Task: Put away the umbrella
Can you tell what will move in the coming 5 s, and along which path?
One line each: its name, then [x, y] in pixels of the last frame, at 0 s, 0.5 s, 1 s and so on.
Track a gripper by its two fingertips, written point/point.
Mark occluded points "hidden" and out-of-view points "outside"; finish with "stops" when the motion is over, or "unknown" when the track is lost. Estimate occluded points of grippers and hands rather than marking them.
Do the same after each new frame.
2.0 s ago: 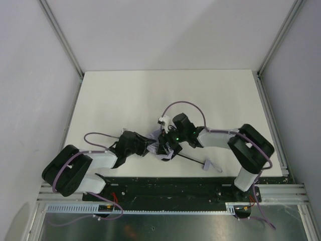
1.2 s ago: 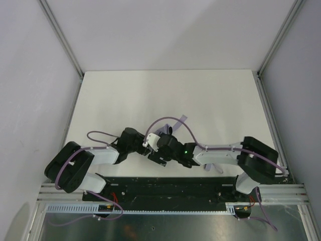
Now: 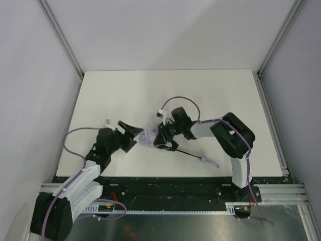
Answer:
lavender folding umbrella: [171, 147] [174, 151] [175, 152] [174, 155] [174, 154] [173, 154] [172, 153] [173, 152] [174, 153] stops
robot's left gripper: [136, 140]/[142, 129] [149, 153]/[154, 139] [156, 152]/[160, 138] [157, 148]/[159, 142] [157, 147]/[159, 141] [157, 147]/[159, 141] [153, 146]/[156, 139] [139, 149]/[147, 137] [151, 151]/[158, 137] [157, 148]/[163, 136] [158, 144]/[161, 139]
robot's right gripper: [155, 145]/[157, 143] [159, 148]/[160, 148] [158, 149]/[159, 149] [158, 149]/[160, 148] [155, 148]/[164, 136] [158, 150]/[164, 138] [158, 146]/[159, 143] [159, 144]/[160, 142] stops

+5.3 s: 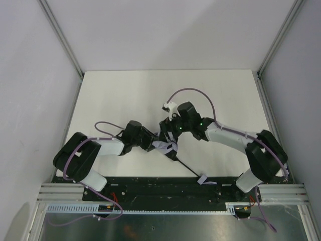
lavender folding umbrella: [174, 156] [172, 153] [169, 149] [169, 146] [172, 146] [173, 147] [173, 149] [173, 151] stops
robot's left gripper: [158, 145]/[161, 139] [155, 146]/[158, 139] [151, 143]/[154, 137] [141, 139]/[148, 125] [144, 148]/[151, 134] [153, 142]/[157, 135] [154, 141]/[157, 137] [154, 146]/[156, 141] [152, 145]/[154, 140] [147, 148]/[156, 136] [157, 142]/[159, 139]
robot's right gripper: [158, 139]/[167, 131] [156, 154]/[163, 140] [154, 145]/[157, 139] [153, 143]/[156, 138] [155, 142]/[157, 140] [156, 144]/[158, 142] [154, 144]/[161, 139] [154, 154]/[161, 142] [158, 149]/[160, 145] [157, 148]/[159, 146] [157, 149]/[159, 149]

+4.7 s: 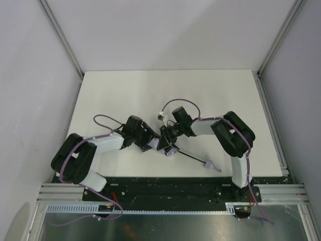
lavender folding umbrella: [175, 151] [174, 153] [174, 156] stops
robot's left gripper: [153, 147]/[160, 138] [157, 144]/[160, 139] [157, 146]/[160, 141] [157, 147]/[160, 141] [157, 147]/[160, 142] [157, 147]/[160, 142] [157, 148]/[160, 142] [156, 148]/[160, 142] [156, 147]/[160, 142] [157, 148]/[160, 143] [160, 149]/[164, 144]
robot's right gripper: [157, 149]/[159, 148] [156, 149]/[161, 147] [154, 152]/[163, 140] [163, 152]/[171, 143] [171, 148]/[179, 141] [167, 147]/[174, 142] [167, 151]/[174, 146] [164, 148]/[170, 146] [163, 142]/[168, 142] [162, 140]/[163, 140] [166, 144]/[166, 144]

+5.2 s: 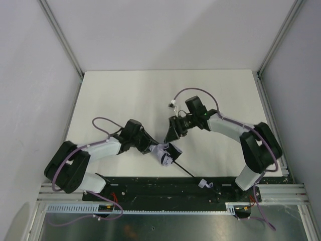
lavender folding umbrella: [174, 159] [166, 137] [164, 124] [164, 124] [163, 124] [162, 122] [161, 118] [160, 114] [159, 109] [157, 102] [155, 96]
robot's left gripper: [154, 148]/[158, 143] [145, 121]/[147, 116] [143, 112]/[144, 108] [142, 115]/[144, 110] [143, 113]/[145, 108] [144, 107]/[146, 103] [145, 101]/[145, 98] [143, 97]/[144, 95] [140, 94]/[140, 92] [136, 91]/[136, 88] [131, 83]/[129, 80]
robot's right gripper: [164, 141]/[168, 139] [178, 109]/[188, 112] [168, 122]/[177, 112] [143, 121]/[156, 111] [158, 111]/[158, 111] [157, 116]/[157, 115] [159, 108]/[162, 108] [162, 109]/[167, 108] [167, 105]/[171, 105] [196, 94]/[199, 104] [152, 119]/[149, 132]

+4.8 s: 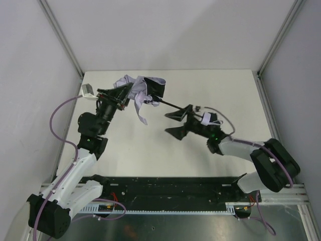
lavender folding umbrella: [155, 98] [155, 94] [155, 93] [156, 96] [162, 121] [163, 128] [157, 137] [146, 148] [144, 154] [155, 153] [159, 155]
robot's left gripper: [133, 85]/[132, 83] [131, 82]/[129, 79] [131, 81]/[128, 78] [131, 85]/[128, 82] [140, 107]/[139, 102] [143, 116]/[144, 111] [142, 118]/[145, 114] [139, 124]/[143, 120] [138, 130]/[142, 126] [140, 134]/[145, 129] [144, 140]/[147, 136]
robot's right gripper: [165, 115]/[165, 128] [147, 115]/[141, 128] [139, 114]/[135, 122] [135, 114]/[135, 114] [161, 96]/[161, 96] [161, 101]/[161, 101] [144, 116]/[144, 116] [129, 135]/[129, 135] [138, 133]/[138, 133] [154, 126]/[154, 126] [159, 132]/[159, 132]

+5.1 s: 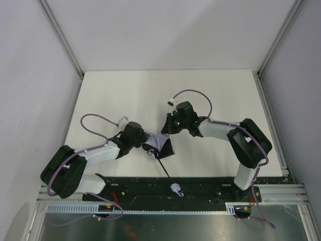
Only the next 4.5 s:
lavender folding umbrella: [160, 156] [162, 157] [162, 157] [162, 157] [162, 157] [162, 157] [162, 157] [162, 158] [158, 145] [157, 127]
robot's left gripper: [145, 139]/[149, 135] [146, 139]/[150, 135] [147, 138]/[150, 134] [146, 139]/[150, 135] [146, 139]/[150, 135] [147, 139]/[150, 136] [147, 140]/[150, 136] [146, 141]/[149, 137] [144, 128]/[146, 124] [144, 100]/[144, 97]
robot's right gripper: [162, 131]/[162, 131] [170, 134]/[172, 134] [157, 136]/[168, 130] [150, 143]/[153, 140] [159, 143]/[159, 143] [161, 150]/[163, 150] [170, 142]/[182, 141] [174, 144]/[185, 145] [181, 133]/[189, 136] [173, 125]/[176, 136]

